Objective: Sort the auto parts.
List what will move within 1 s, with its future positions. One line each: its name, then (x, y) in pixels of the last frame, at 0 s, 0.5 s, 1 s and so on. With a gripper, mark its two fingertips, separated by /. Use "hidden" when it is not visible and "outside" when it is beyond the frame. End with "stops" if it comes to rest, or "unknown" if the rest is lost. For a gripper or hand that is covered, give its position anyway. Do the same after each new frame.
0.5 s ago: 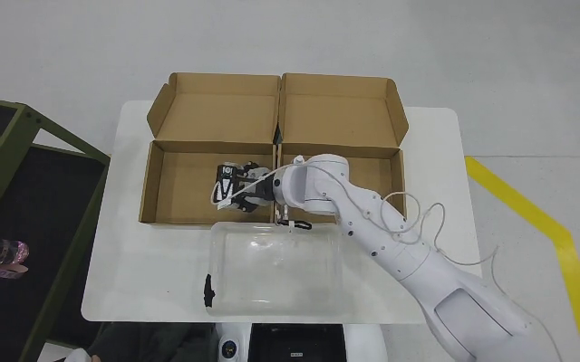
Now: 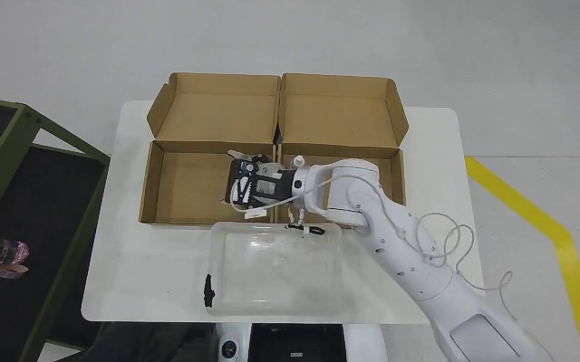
robot's right gripper: (223, 205)/(233, 153) (261, 215)/(285, 151) (319, 220)/(359, 161)

